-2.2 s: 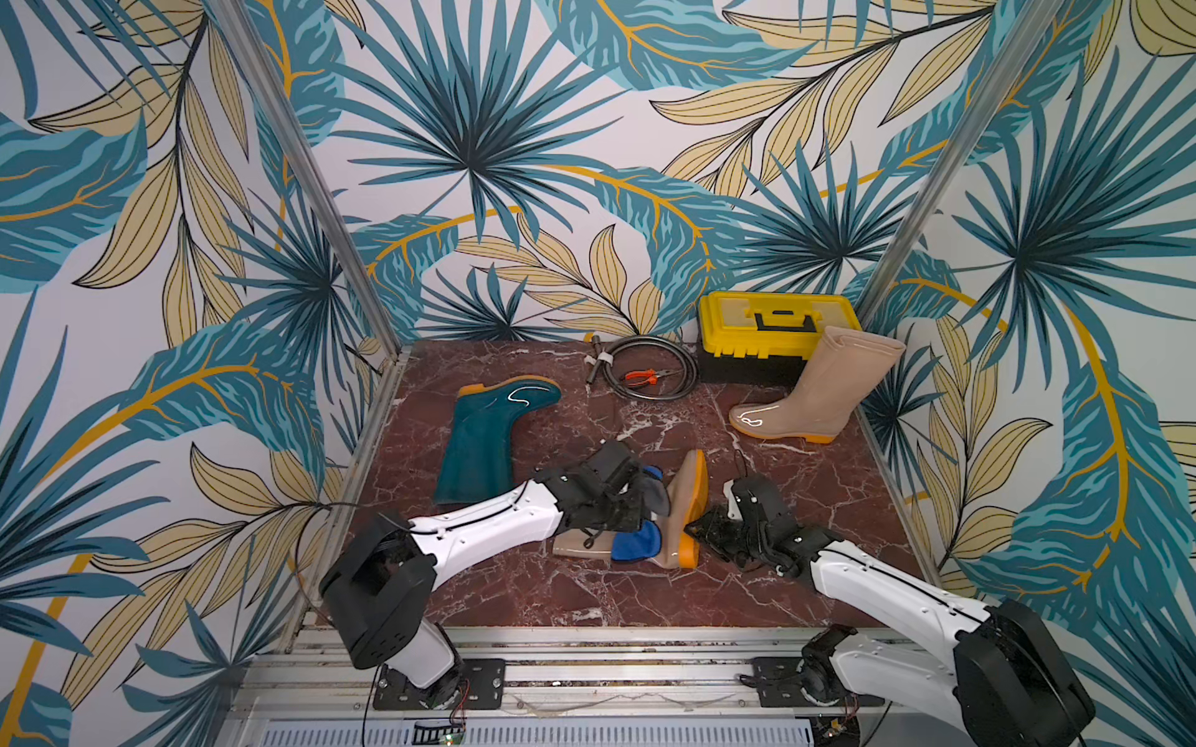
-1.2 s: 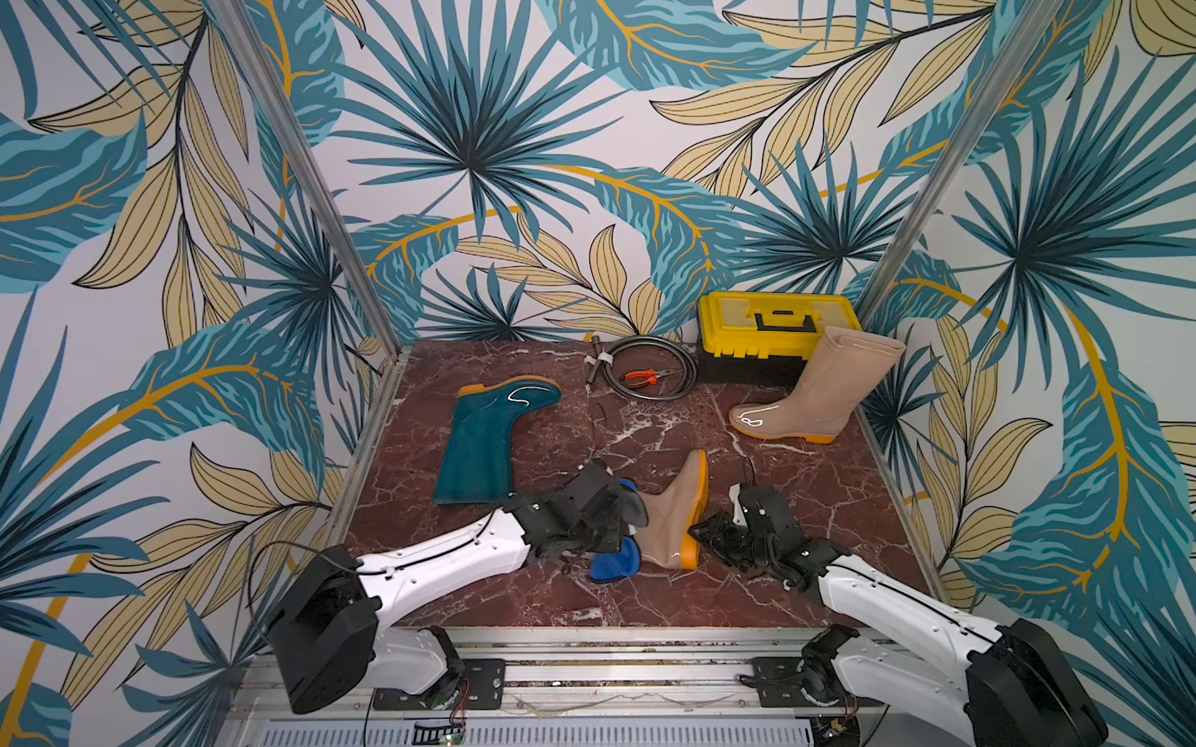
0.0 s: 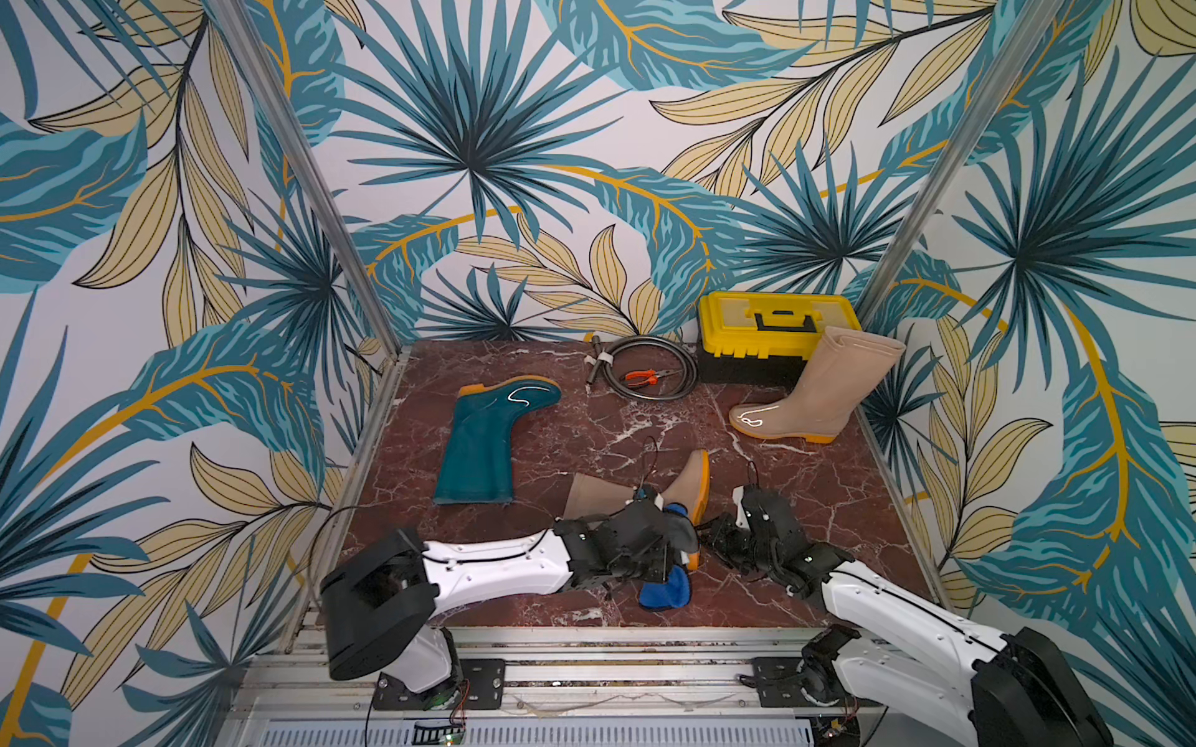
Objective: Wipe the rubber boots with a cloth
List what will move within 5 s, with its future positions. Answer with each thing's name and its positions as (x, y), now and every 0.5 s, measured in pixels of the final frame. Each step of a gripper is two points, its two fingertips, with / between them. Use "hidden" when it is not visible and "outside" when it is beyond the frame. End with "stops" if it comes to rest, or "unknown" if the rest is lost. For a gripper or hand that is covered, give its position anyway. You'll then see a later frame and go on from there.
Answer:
blue and grey cloth: (667, 564) (622, 579) (577, 564) (662, 579) (564, 543) (630, 575) (585, 536) (695, 472) (675, 478) (671, 482) (686, 476)
robot's left gripper: (666, 560)/(670, 561) (609, 579)/(613, 579) (577, 561)/(581, 561) (658, 574)/(662, 575) (565, 539)/(568, 539) (660, 576)/(663, 578) (588, 531)/(591, 531) (697, 460)/(701, 461) (678, 484)/(681, 484) (686, 459)/(689, 459) (681, 483)/(684, 484)

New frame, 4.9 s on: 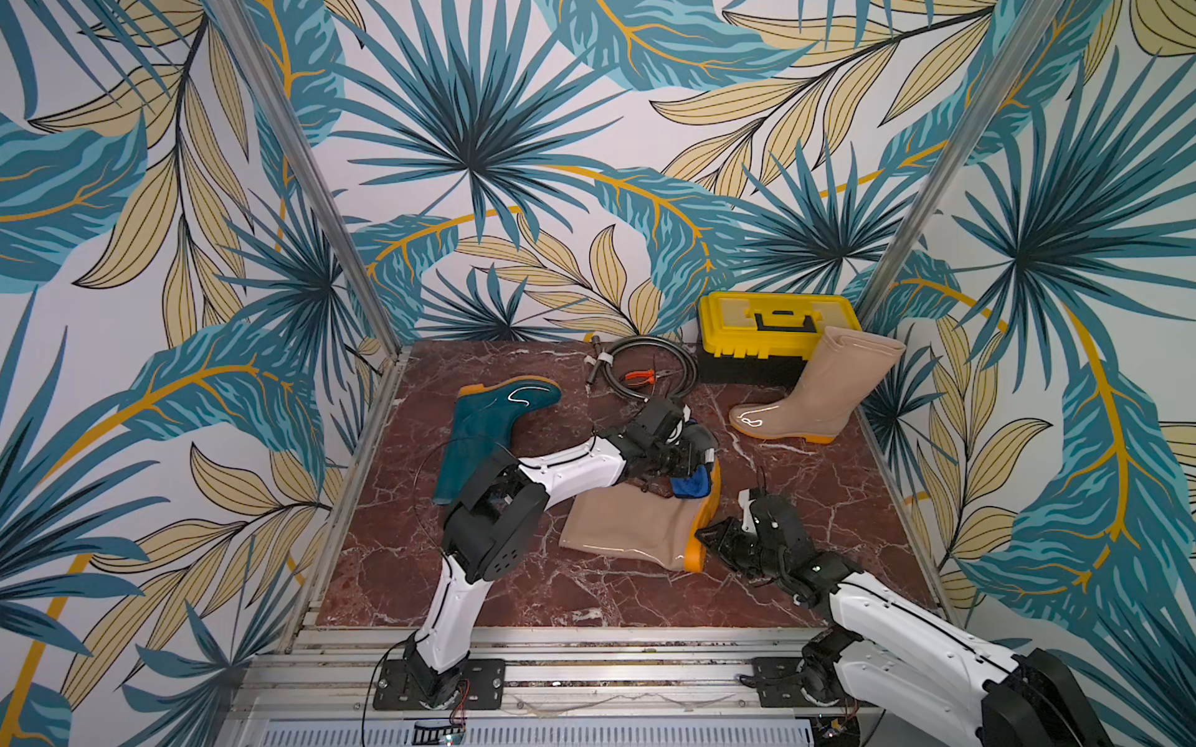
beige rubber boot: (647, 523) (650, 523) (650, 523) (650, 521) (650, 523) (653, 521) (654, 521) (654, 521) (654, 521) (661, 519) (627, 488)
blue and grey cloth: (691, 469) (665, 504) (687, 510) (667, 564) (703, 509) (685, 537) (631, 530) (571, 537) (512, 543) stops
robot's left gripper: (695, 467)/(698, 467) (671, 494)/(675, 494) (706, 489)/(709, 490) (670, 555)/(674, 556) (713, 492)/(717, 493) (679, 567)/(683, 568) (619, 502)/(623, 502) (510, 530)/(514, 529) stops
robot's right gripper: (698, 537)/(703, 541) (702, 539)/(707, 543) (705, 539)/(709, 543) (703, 537)/(706, 540) (706, 538)/(708, 540) (707, 538)/(708, 540) (722, 544)/(730, 550) (651, 532)/(686, 519) (581, 563)/(607, 536) (597, 531)/(597, 531) (589, 456)/(590, 456)

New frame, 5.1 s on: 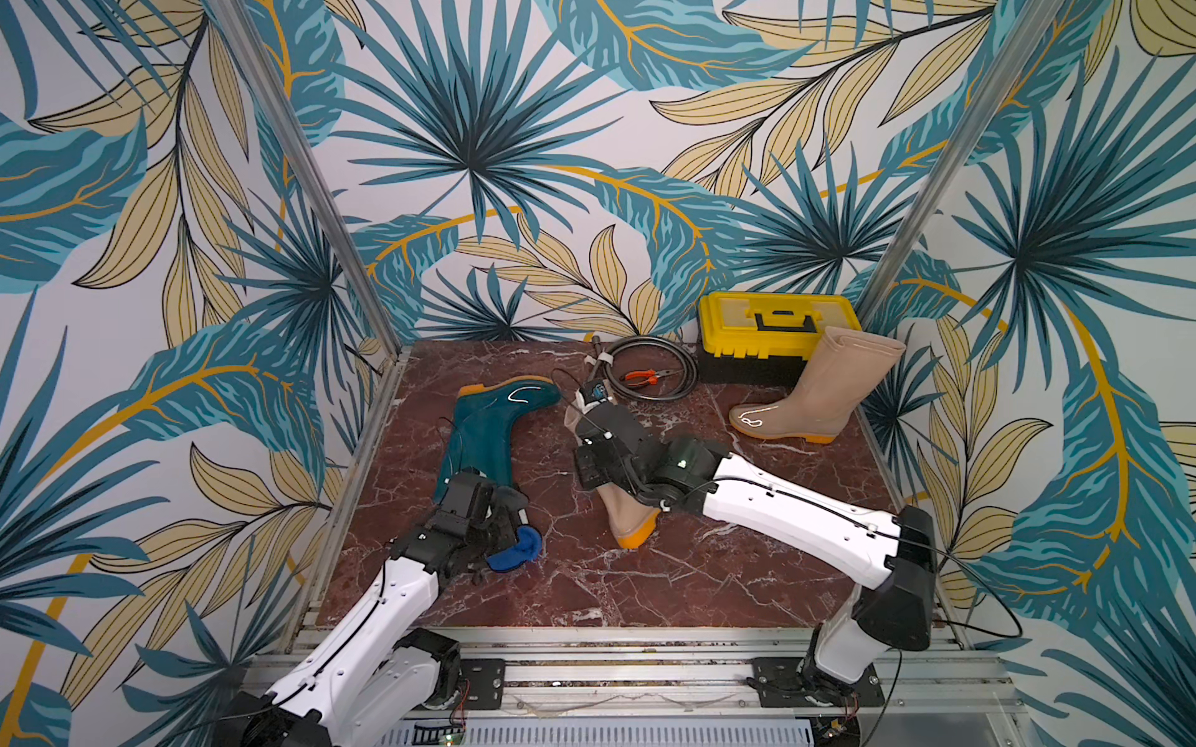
beige rubber boot: (620, 482) (619, 483) (675, 500) (661, 503) (610, 514) (618, 514) (613, 514) (604, 515) stops
blue and grey cloth: (512, 536) (522, 527) (543, 527) (553, 529) (548, 519) (558, 502) (566, 501) (576, 497) (650, 499) (652, 502) (627, 496)
robot's left gripper: (507, 529)/(511, 527) (514, 521)/(518, 519) (547, 523)/(550, 522) (556, 526)/(559, 526) (551, 503)/(555, 502) (564, 494)/(568, 493) (569, 491)/(573, 490) (582, 487)/(585, 486) (658, 487)/(661, 487) (661, 494)/(664, 494) (604, 493)/(608, 493)
robot's right gripper: (585, 445)/(586, 445) (665, 510)/(683, 512) (727, 529)/(762, 541) (626, 519)/(650, 518) (560, 518)/(582, 524) (685, 514)/(719, 520) (669, 532)/(696, 537) (677, 548)/(678, 548) (669, 554)/(689, 562) (658, 547)/(659, 548) (663, 549)/(663, 549)

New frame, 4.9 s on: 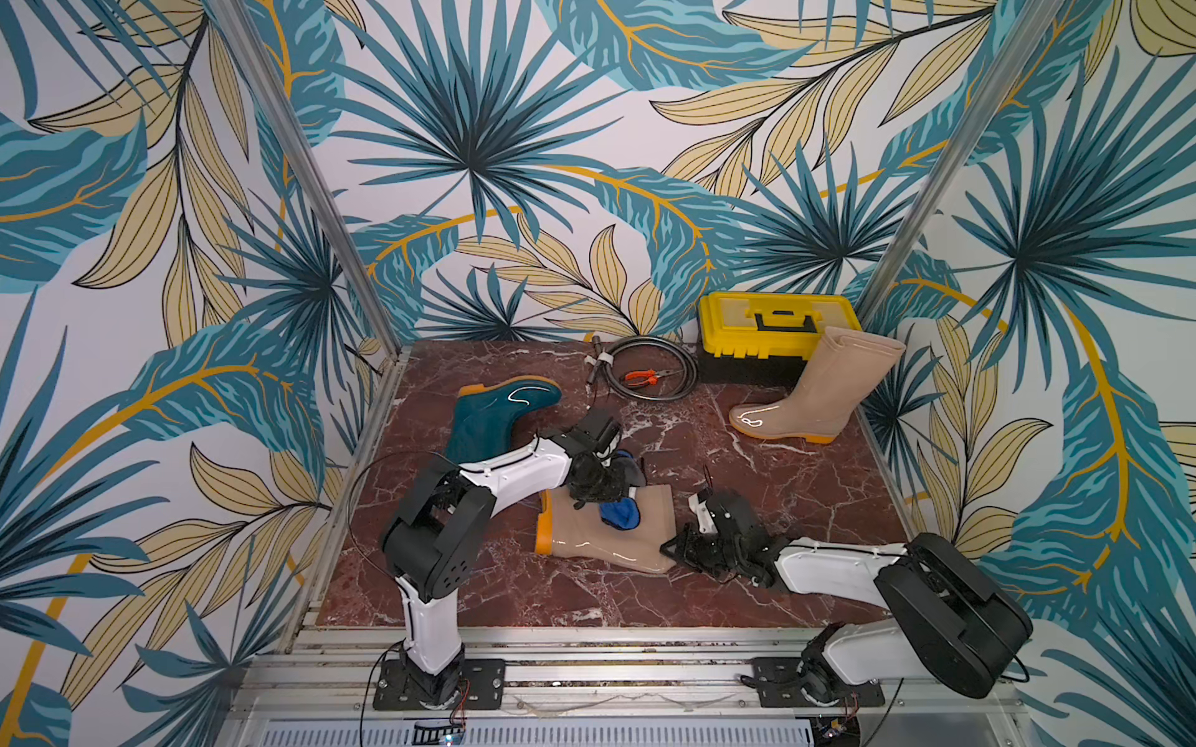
beige rubber boot: (600, 517) (602, 517) (617, 519) (624, 516) (631, 513) (634, 512) (636, 512) (637, 512) (633, 510) stops
blue and grey cloth: (620, 500) (654, 480) (641, 489) (619, 477) (598, 465) (632, 476) (654, 499) (621, 478) (668, 513) (639, 510) (595, 498)
robot's left gripper: (614, 495)/(617, 495) (660, 471)/(664, 471) (639, 482)/(642, 482) (637, 461)/(641, 462) (634, 489)/(638, 489) (626, 464)/(630, 464) (672, 501)/(676, 502) (596, 456)/(600, 456) (686, 507)/(690, 508) (639, 503)/(643, 503) (600, 486)/(604, 486)
robot's right gripper: (662, 549)/(663, 549) (664, 549)/(665, 550) (677, 553)/(678, 554) (681, 553)/(682, 554) (689, 552)/(689, 552) (684, 547)/(685, 548) (689, 549)/(690, 550) (687, 548)/(688, 549) (694, 556)/(705, 564) (675, 545)/(682, 550) (681, 549)/(681, 550)

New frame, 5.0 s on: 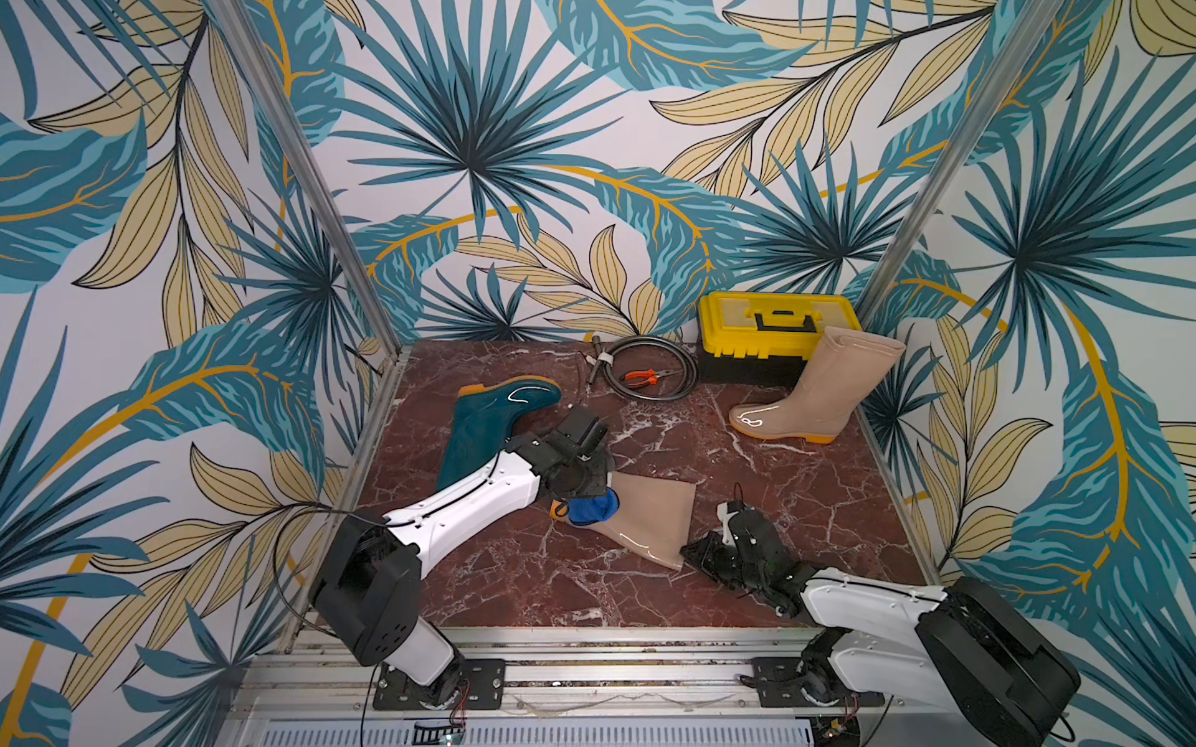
beige rubber boot: (624, 506) (626, 506) (626, 506) (626, 506) (627, 506) (629, 506) (634, 508) (635, 508) (642, 508) (648, 507) (655, 506)
blue and grey cloth: (589, 495) (662, 529) (585, 496) (603, 517) (625, 538) (643, 554) (595, 529) (642, 552) (597, 518) (586, 512) (575, 505)
robot's left gripper: (593, 484)/(597, 484) (673, 527)/(676, 528) (580, 483)/(584, 483) (663, 533)/(667, 534) (578, 508)/(582, 508) (665, 556)/(669, 558) (580, 511)/(584, 512) (664, 555)/(668, 557) (587, 498)/(591, 498) (559, 479)/(563, 479) (565, 489)/(569, 489)
robot's right gripper: (681, 549)/(681, 550) (681, 550)/(681, 550) (682, 549)/(682, 550) (684, 551)/(685, 551) (688, 552)/(689, 552) (688, 552)/(688, 552) (692, 554)/(693, 554) (693, 554)/(693, 554) (700, 555)/(700, 555) (695, 504)/(696, 504) (725, 519)/(730, 520)

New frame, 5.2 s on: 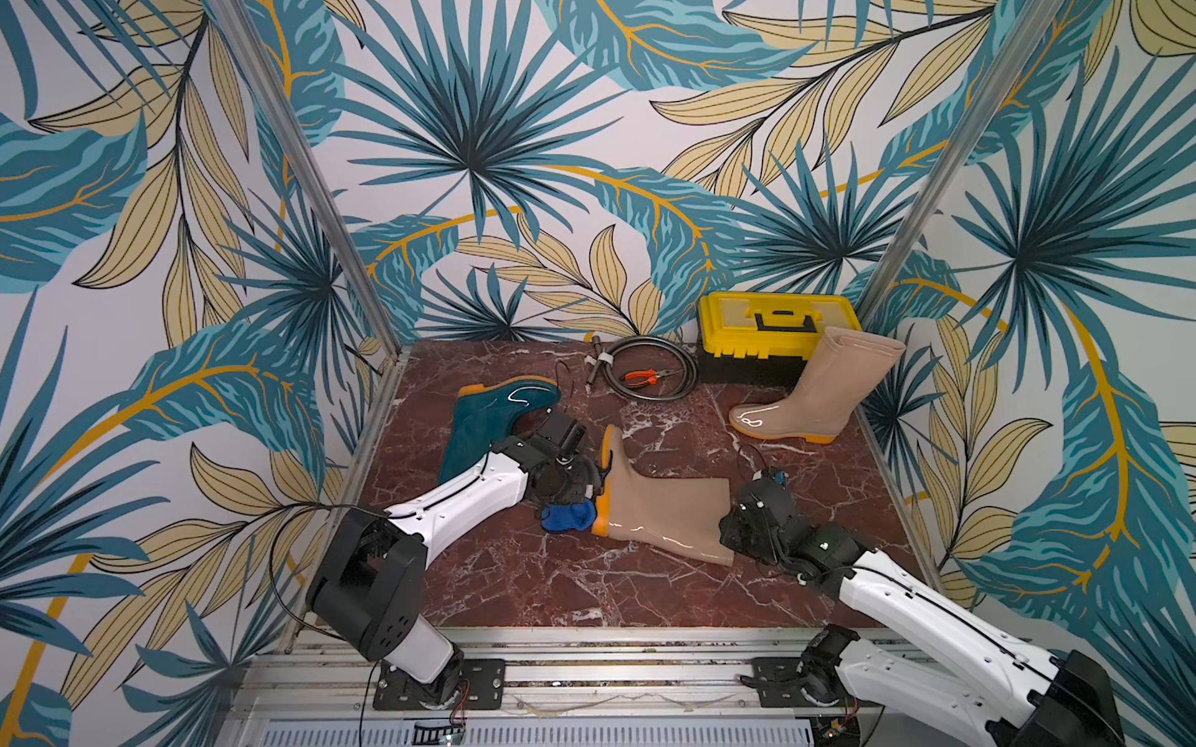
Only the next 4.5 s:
blue and grey cloth: (570, 502) (589, 488) (628, 447) (633, 447) (630, 422) (638, 441) (617, 449) (606, 507) (605, 501) (609, 481)
robot's left gripper: (570, 492)/(574, 492) (591, 480)/(595, 480) (637, 438)/(641, 439) (631, 434)/(634, 436) (642, 417)/(645, 419) (638, 431)/(641, 432) (618, 420)/(622, 422) (608, 522)/(612, 523) (608, 456)/(612, 457) (607, 456)/(611, 457)
robot's right gripper: (720, 523)/(734, 529) (666, 508)/(678, 513) (652, 519)/(663, 524) stops

